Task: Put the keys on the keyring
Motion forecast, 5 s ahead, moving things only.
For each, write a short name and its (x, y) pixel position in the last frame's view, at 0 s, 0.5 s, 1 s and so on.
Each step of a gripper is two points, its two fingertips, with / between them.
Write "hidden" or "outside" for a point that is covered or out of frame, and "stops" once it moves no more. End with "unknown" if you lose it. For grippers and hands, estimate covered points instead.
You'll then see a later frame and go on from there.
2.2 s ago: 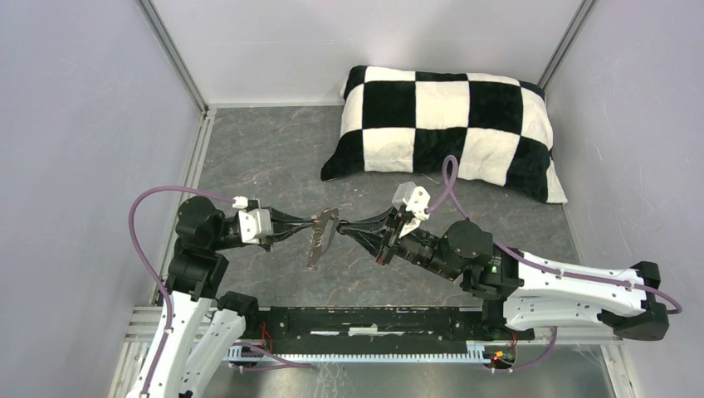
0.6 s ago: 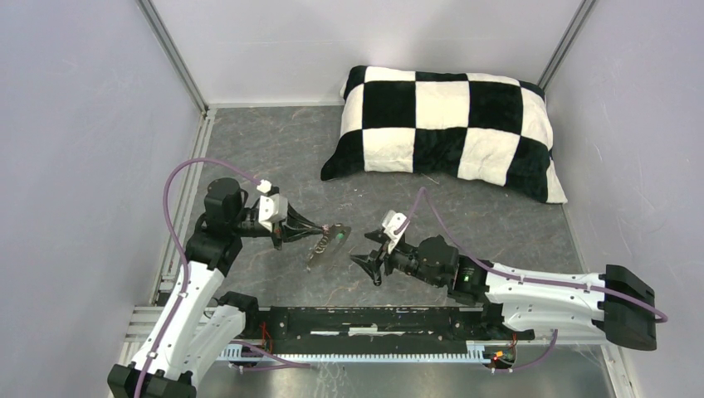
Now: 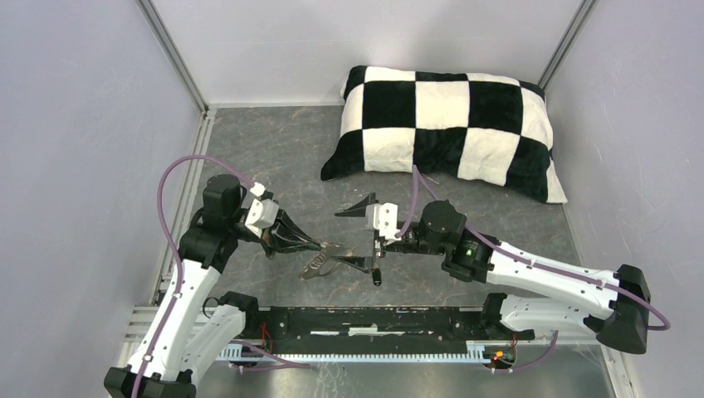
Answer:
large metal keyring plate: (327, 259) (318, 263) (310, 267) (317, 259) (320, 256) (322, 256) (322, 255) (322, 255) (321, 254) (319, 257) (317, 261)
robot's left gripper: (321, 247)/(321, 247) (315, 255)/(315, 255) (314, 258)/(314, 258) (318, 228)/(312, 272) (313, 238)/(310, 262) (308, 255)/(308, 259) (308, 255)/(308, 257) (306, 247)/(306, 253) (306, 242)/(307, 250) (306, 240)/(307, 249) (308, 257)/(308, 257)
robot's right gripper: (331, 255)/(335, 215) (328, 257)/(326, 236) (332, 256)/(332, 256) (339, 250)/(339, 250) (343, 247)/(343, 247) (341, 244)/(341, 244) (341, 245)/(341, 245) stops

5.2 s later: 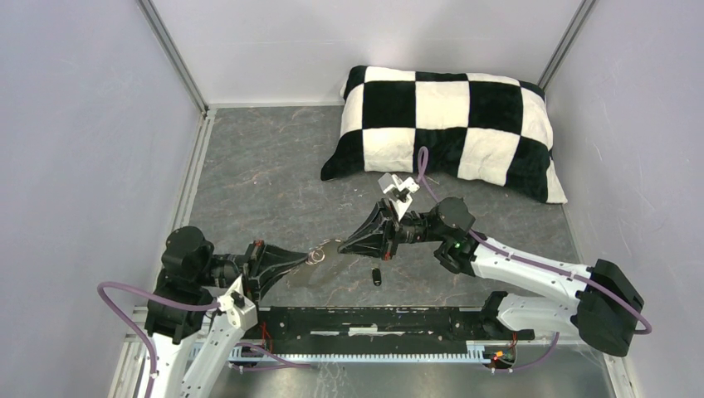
large metal keyring plate: (317, 262) (318, 242) (309, 254) (304, 264) (298, 262) (296, 263) (311, 266) (316, 267) (314, 268) (318, 273) (314, 278)
key with green tag: hidden hidden (339, 235) hidden hidden (339, 265) hidden hidden hidden hidden hidden
key with red tag: hidden (316, 232) (331, 236) hidden hidden hidden hidden hidden hidden hidden hidden
robot's left gripper: (308, 257)/(308, 257) (316, 243)/(316, 243) (317, 242)/(317, 242) (317, 243)/(317, 243) (316, 241)/(316, 241) (315, 235)/(315, 243) (314, 242)/(314, 250) (314, 248)/(313, 253) (314, 249)/(313, 256) stops
robot's right gripper: (338, 248)/(338, 248) (340, 234)/(342, 213) (344, 243)/(345, 223) (326, 248)/(327, 231) (315, 248)/(316, 241) (313, 247)/(313, 247) (322, 250)/(322, 250) (324, 251)/(324, 251) (318, 254)/(318, 254) (312, 251)/(312, 251) (312, 252)/(312, 252)

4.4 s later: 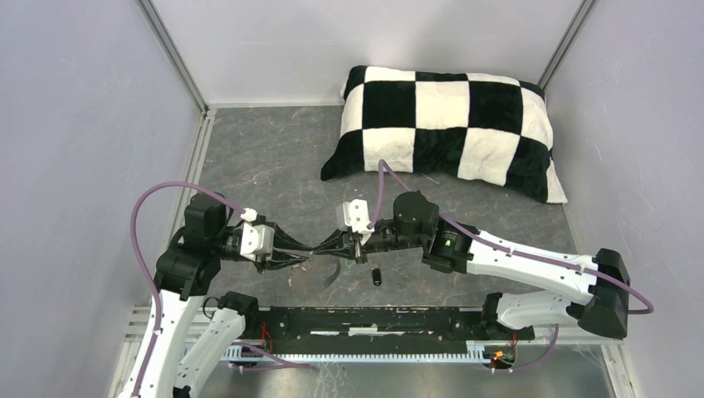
large metal keyring plate: (319, 272) (315, 277) (311, 272) (308, 272) (306, 276) (304, 278) (303, 279) (298, 275) (303, 267) stops
robot's left gripper: (314, 250)/(313, 258) (312, 252)/(312, 261) (311, 244)/(312, 253) (311, 235)/(311, 236) (309, 251)/(310, 257) (309, 255)/(309, 264) (309, 254)/(309, 263) (310, 253)/(310, 257) (310, 257)/(310, 257) (306, 250)/(306, 250) (303, 254)/(303, 254)
robot's right gripper: (313, 251)/(313, 251) (312, 252)/(312, 252) (312, 248)/(312, 248) (313, 262)/(313, 262) (317, 256)/(317, 256) (319, 258)/(319, 258) (315, 259)/(315, 259) (310, 260)/(310, 260) (320, 264)/(322, 238) (342, 249)/(348, 219) (347, 247)/(352, 216)

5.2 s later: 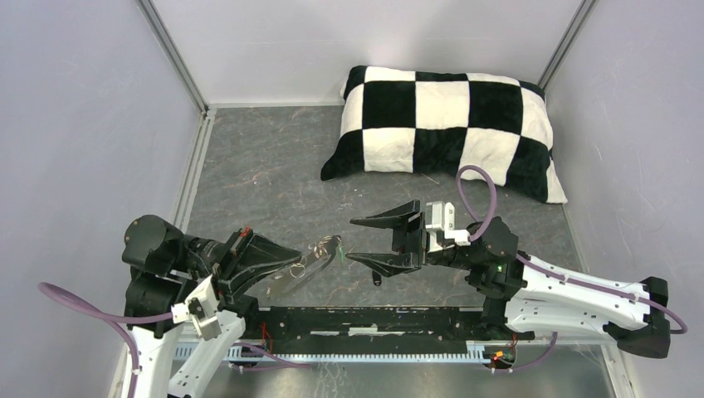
large metal keyring plate: (304, 266) (311, 260) (318, 237) (315, 231) (311, 235) (307, 248) (306, 258) (307, 265) (306, 275) stops
key with green tag: (340, 252) (346, 253) (343, 229) hidden hidden hidden hidden (330, 230) hidden hidden hidden
key with red tag: hidden hidden (336, 228) hidden hidden (318, 228) hidden (322, 236) hidden hidden hidden
robot's left gripper: (301, 256)/(301, 256) (310, 241)/(310, 241) (317, 224)/(317, 224) (308, 211)/(308, 211) (314, 231)/(314, 231) (312, 234)/(312, 234) (310, 244)/(310, 244) (312, 257)/(312, 257) stops
robot's right gripper: (347, 252)/(350, 221) (346, 248)/(352, 216) (328, 247)/(340, 215) (316, 231)/(337, 206) (336, 234)/(347, 207) (338, 252)/(345, 229) (324, 263)/(332, 245) (329, 239)/(341, 209) (333, 249)/(334, 223) (313, 258)/(312, 240) (308, 258)/(307, 250)

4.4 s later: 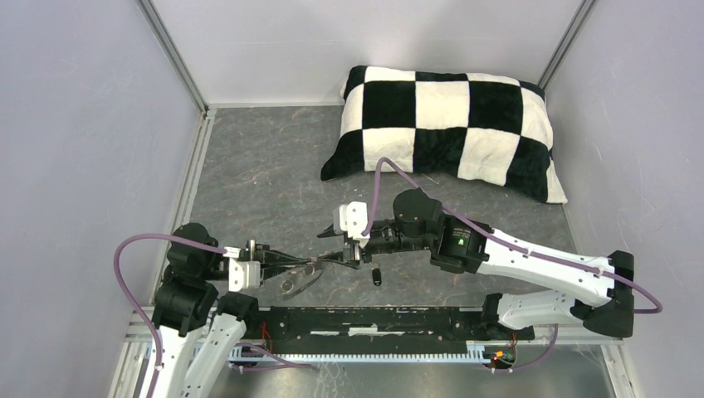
large metal keyring plate: (303, 277) (302, 277) (302, 277) (304, 275) (312, 272) (318, 260) (315, 261) (301, 276) (303, 271) (302, 247) (301, 242)
key with green tag: hidden hidden hidden hidden hidden hidden hidden hidden (334, 266) (326, 238) (322, 236)
robot's left gripper: (311, 261)/(311, 261) (311, 257)/(311, 257) (311, 257)/(311, 257) (310, 257)/(310, 257) (309, 255)/(309, 261) (308, 254)/(308, 260) (308, 252)/(308, 257) (309, 261)/(309, 261) (308, 258)/(308, 258) (306, 240)/(306, 240) (300, 226)/(300, 226)
robot's right gripper: (318, 257)/(318, 237) (305, 260)/(305, 248) (309, 256)/(309, 251) (310, 251)/(310, 251) (322, 260)/(322, 260) (316, 256)/(316, 256) (314, 261)/(314, 261) (312, 262)/(312, 262) (337, 252)/(346, 218) (331, 261)/(340, 229) (359, 260)/(376, 236)

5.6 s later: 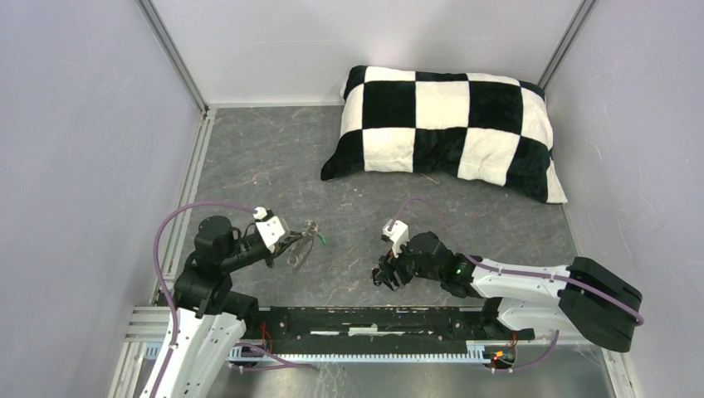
large metal keyring plate: (303, 245) (304, 246) (303, 246) (303, 247) (303, 244) (303, 242) (304, 248) (315, 256) (322, 259) stops
key with black tag: (376, 276) (376, 276) (376, 276) (377, 277) (377, 278) (377, 278) (377, 278) hidden (381, 271) (372, 278) (352, 276)
robot's left gripper: (302, 234)/(302, 234) (303, 234)/(303, 234) (302, 236)/(302, 236) (302, 236)/(302, 236) (303, 236)/(303, 236) (301, 232)/(301, 232) (304, 242)/(304, 242) (315, 247)/(315, 247) (324, 249)/(324, 249) stops
robot's right gripper: (376, 276)/(388, 260) (369, 275)/(378, 263) (368, 272)/(375, 264) (374, 268)/(377, 265) (372, 261)/(372, 261) (369, 269)/(380, 257) (374, 269)/(381, 262) (378, 265)/(378, 265) (378, 265)/(378, 265) (360, 269)/(360, 269) (344, 266)/(344, 266)

